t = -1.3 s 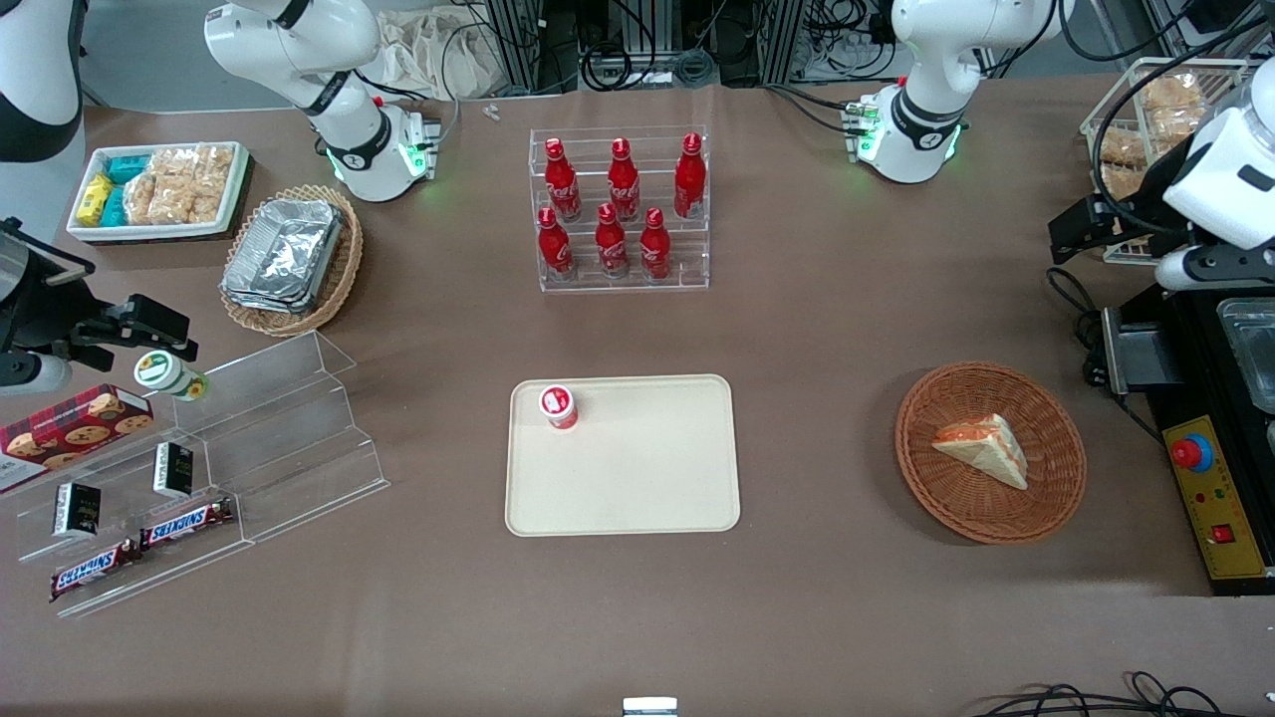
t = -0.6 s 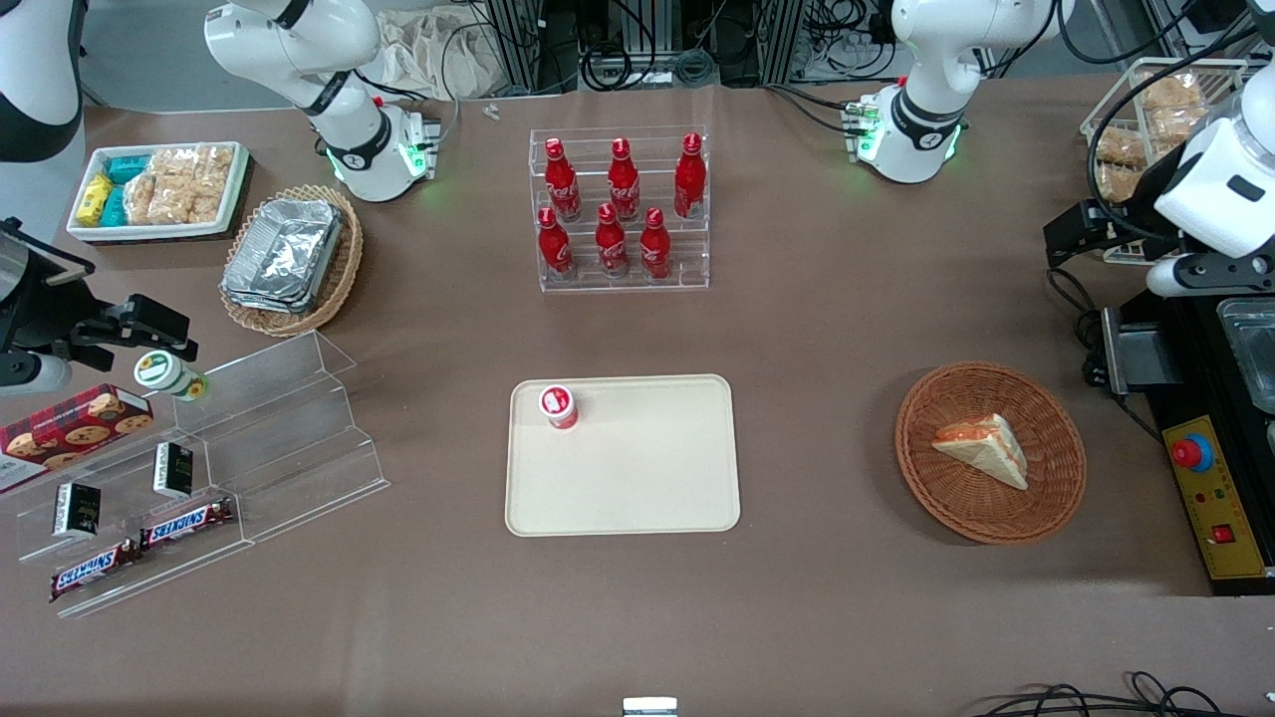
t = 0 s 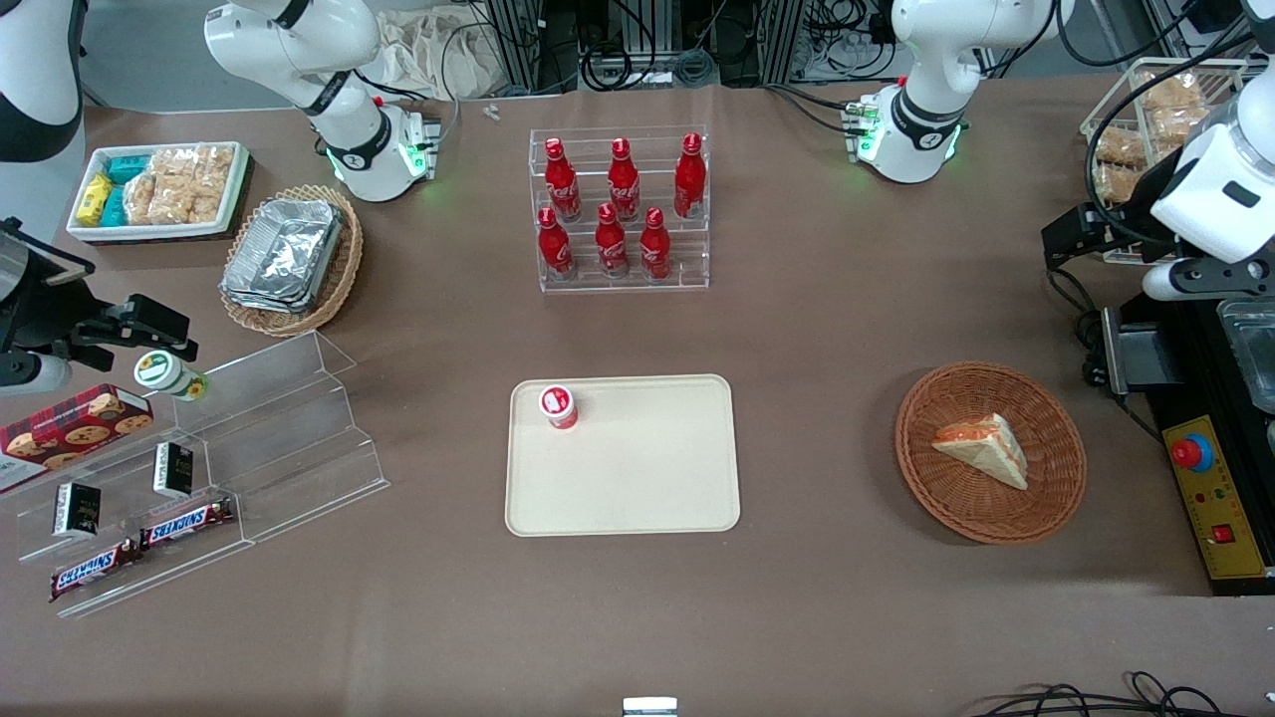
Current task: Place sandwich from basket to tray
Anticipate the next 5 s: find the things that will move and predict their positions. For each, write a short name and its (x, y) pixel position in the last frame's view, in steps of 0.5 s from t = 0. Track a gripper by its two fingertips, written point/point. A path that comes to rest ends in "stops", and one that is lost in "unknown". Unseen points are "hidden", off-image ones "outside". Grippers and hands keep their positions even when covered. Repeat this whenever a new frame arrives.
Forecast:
gripper: (1047, 266)/(1132, 261) (1046, 267)/(1131, 262) (1048, 267)/(1132, 262) (1048, 268)/(1133, 262) (1063, 273)/(1150, 265) (1064, 316)/(1141, 288) (1039, 392)/(1091, 344) (1020, 437)/(1054, 387) (980, 461)/(1006, 413) (967, 463)/(985, 429) (983, 453)/(993, 435)

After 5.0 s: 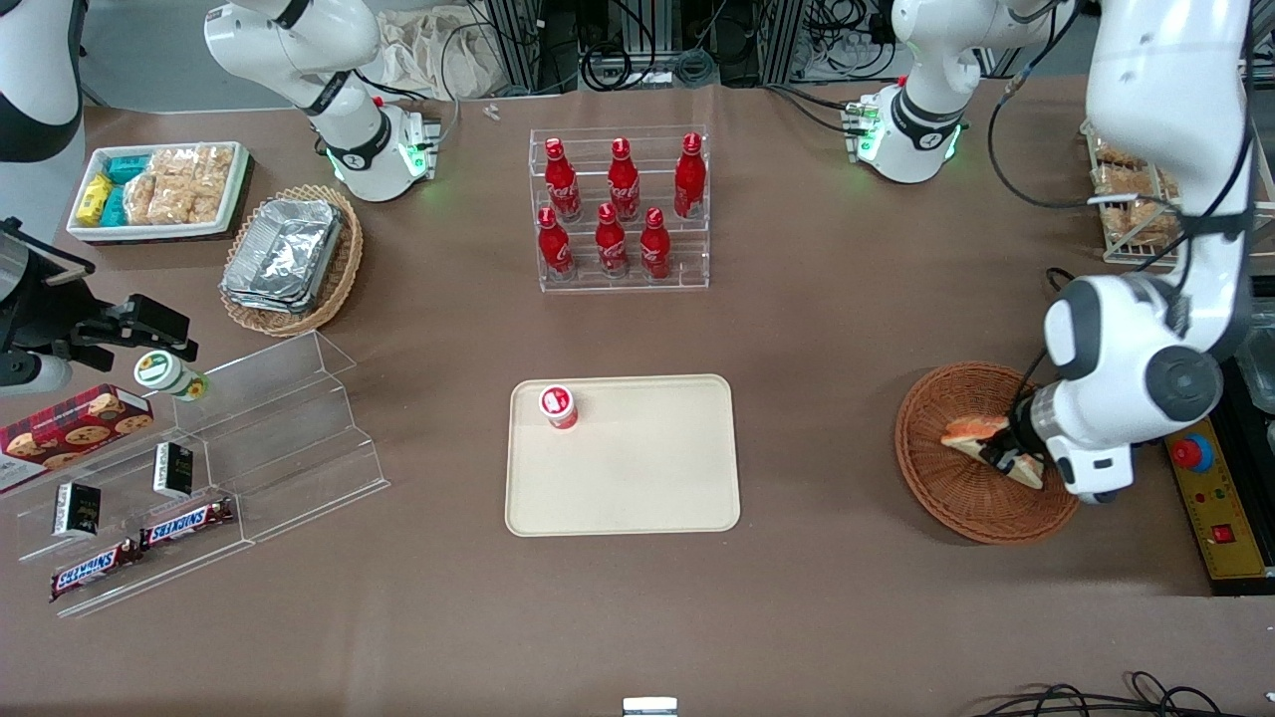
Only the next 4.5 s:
triangular sandwich: (994, 446) (936, 410) (796, 436) (731, 452) (712, 455) (697, 458) stops
gripper: (986, 449)/(996, 432) (928, 399)/(939, 392) (776, 404)/(789, 402) (719, 422)/(731, 424) (689, 432)/(711, 435) (693, 461)/(750, 467) (738, 468)/(803, 461) (856, 430)/(930, 424) (981, 374)/(1063, 375) (1063, 316)/(1146, 324)

